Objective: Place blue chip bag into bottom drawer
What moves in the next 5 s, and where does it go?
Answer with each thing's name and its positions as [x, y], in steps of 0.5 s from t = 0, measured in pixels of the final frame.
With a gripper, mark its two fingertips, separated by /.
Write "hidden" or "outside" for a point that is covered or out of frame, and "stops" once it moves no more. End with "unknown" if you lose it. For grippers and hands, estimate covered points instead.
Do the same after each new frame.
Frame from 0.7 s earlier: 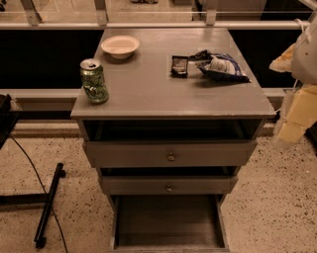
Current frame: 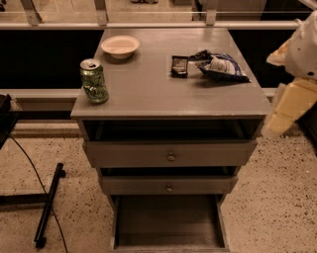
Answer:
blue chip bag: [220, 67] [220, 67] [220, 67] [220, 67] [220, 67] [221, 68] [223, 72] [225, 73] [231, 87] [234, 123] [226, 156]
robot gripper: [267, 60]/[266, 136] [249, 44]/[242, 111] [235, 30]/[224, 92] [222, 22]/[210, 81] [211, 37]/[202, 78] [206, 54]/[200, 75] [209, 57]/[205, 69] [215, 51]/[212, 61] [225, 62]/[221, 73] [232, 96]/[227, 107] [225, 131]/[220, 141]

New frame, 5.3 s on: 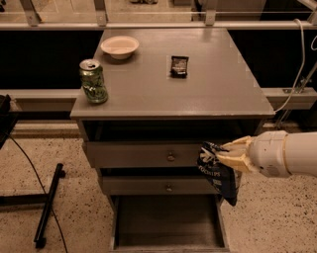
blue chip bag: [220, 170] [208, 179] [191, 193] [177, 209] [168, 233] [166, 236] [172, 231] [180, 226] [186, 224] stops
robot gripper: [220, 147]/[215, 155] [212, 157]/[208, 164] [198, 174]/[194, 181] [185, 193]/[182, 201] [176, 218]/[172, 224] [173, 223]/[169, 228] [179, 218]/[176, 224] [186, 213]/[183, 218] [191, 212]/[188, 216] stops

